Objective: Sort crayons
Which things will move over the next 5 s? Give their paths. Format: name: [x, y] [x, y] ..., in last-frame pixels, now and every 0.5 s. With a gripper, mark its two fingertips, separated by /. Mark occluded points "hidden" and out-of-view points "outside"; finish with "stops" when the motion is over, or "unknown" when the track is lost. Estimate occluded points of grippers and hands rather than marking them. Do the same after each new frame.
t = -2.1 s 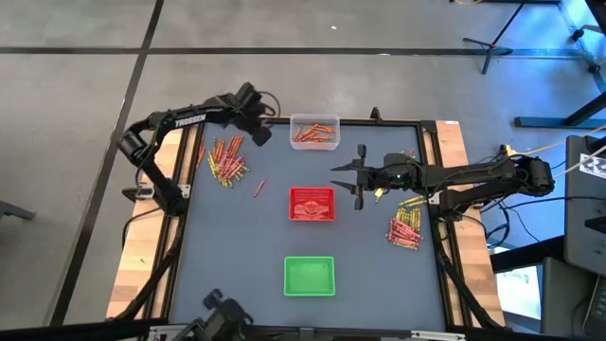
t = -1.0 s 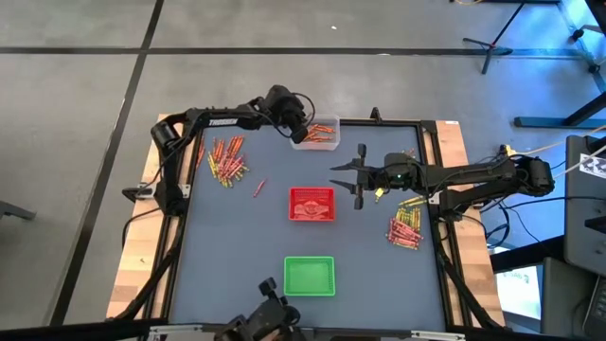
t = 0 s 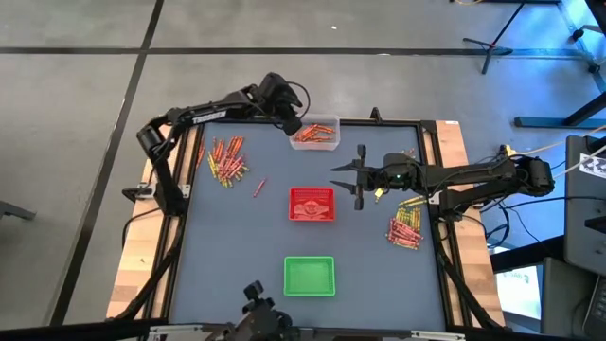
yellow crayon: hidden hidden [390, 164] [390, 164] [390, 164] [390, 164] hidden hidden hidden [404, 167] [394, 162]
robot's left gripper: [294, 108]/[297, 113] [277, 126]/[280, 131] [277, 147]/[278, 153] [273, 153]/[274, 159] stops
robot's right gripper: [330, 181]/[331, 171] [332, 171]/[334, 161] [341, 150]/[344, 141] [358, 134]/[363, 126] [360, 133]/[364, 126] [360, 143]/[363, 135] [388, 167]/[390, 159] [389, 172]/[390, 164] [388, 172]/[387, 165] [387, 167]/[387, 166] [378, 151]/[378, 151]

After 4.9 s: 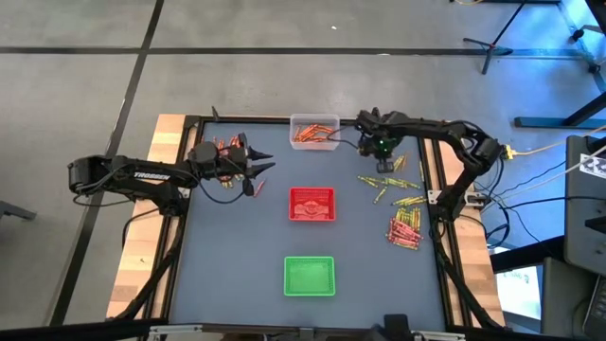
orange crayon: hidden hidden [326, 122] [323, 125] [319, 131] stops
yellow crayon: [397, 163] [382, 156] [374, 152] stops
robot's left gripper: [275, 157]/[275, 163] [274, 156]/[275, 162] [274, 155]/[275, 162] [274, 156]/[275, 162] [275, 156]/[275, 162] [275, 156]/[275, 162] [275, 156]/[275, 162] [273, 149]/[275, 155] [272, 140]/[275, 145] [254, 131]/[259, 138] [237, 139]/[244, 144]
robot's right gripper: [380, 155]/[380, 154] [366, 129]/[366, 128] [331, 116]/[331, 115] [324, 127]/[324, 126] [322, 124]/[322, 123] [329, 117]/[331, 110] [356, 119]/[359, 112] [362, 122]/[365, 116] [357, 127]/[360, 120] stops

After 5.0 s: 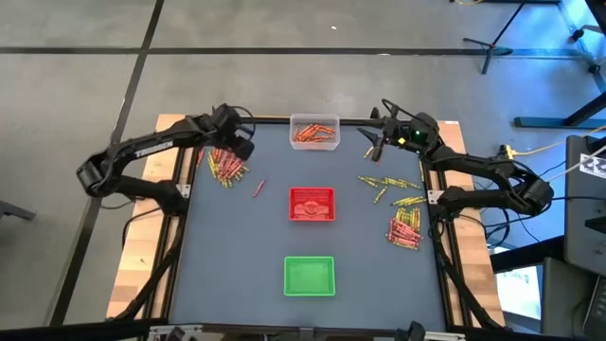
orange crayon: hidden hidden [237, 145] [236, 145] [236, 145] hidden [279, 125] [296, 120] [308, 121] [311, 129] [311, 131]
robot's left gripper: [237, 139]/[244, 144] [240, 144]/[246, 146] [242, 142]/[247, 145] [240, 146]/[244, 149] [244, 147]/[244, 147] [249, 142]/[249, 142] [274, 130]/[274, 130] [296, 122]/[296, 123] [309, 118]/[309, 118] [311, 119]/[312, 121] [297, 112]/[300, 118]

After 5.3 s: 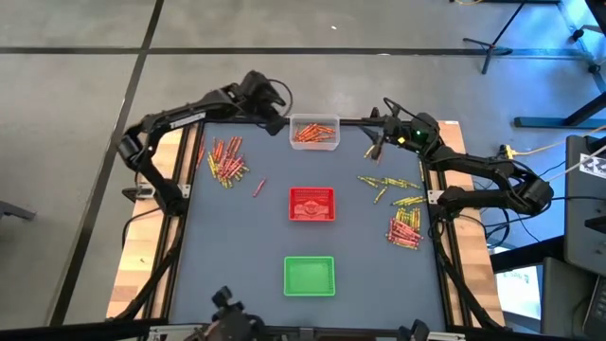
orange crayon: [236, 146] [236, 146] [236, 146] [236, 146] [235, 146] hidden hidden [307, 124] [308, 131] stops
robot's left gripper: [273, 108]/[277, 113] [243, 128]/[248, 131] [242, 140]/[247, 143] [239, 145]/[244, 147] [241, 148]/[243, 149] [254, 127]/[255, 128] [293, 108]/[293, 109] [309, 114]/[309, 115] [306, 117]/[308, 121] [282, 102]/[285, 107] [244, 118]/[248, 121]

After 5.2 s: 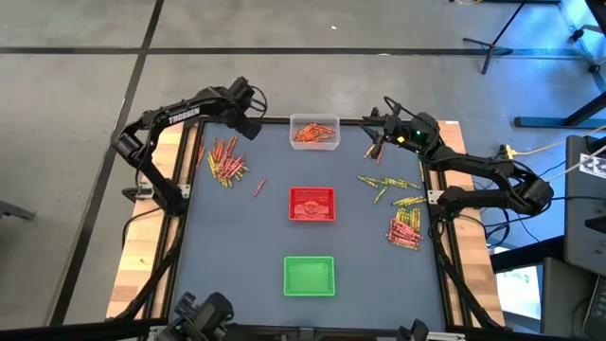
orange crayon: [230, 147] [230, 147] [230, 147] [230, 147] [229, 146] hidden [269, 122] [305, 118] [313, 126] stops
robot's left gripper: [240, 125]/[244, 128] [233, 140]/[237, 142] [233, 145]/[237, 147] [232, 146]/[236, 147] [236, 145]/[236, 145] [242, 142]/[242, 143] [270, 122]/[271, 122] [303, 118]/[303, 119] [316, 123]/[316, 123] [314, 125]/[315, 125] [311, 119]/[313, 124]

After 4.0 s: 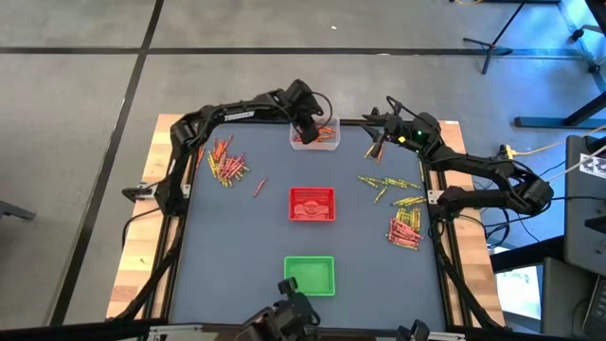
robot's left gripper: [316, 123]/[316, 123] [314, 125]/[315, 125] [311, 119]/[313, 124] [285, 106]/[288, 111] [244, 115]/[248, 119] [231, 136]/[235, 139] [228, 137]/[232, 139] [232, 139]/[236, 141] [234, 139]/[234, 140] [254, 119]/[255, 119] [288, 109]/[288, 109]

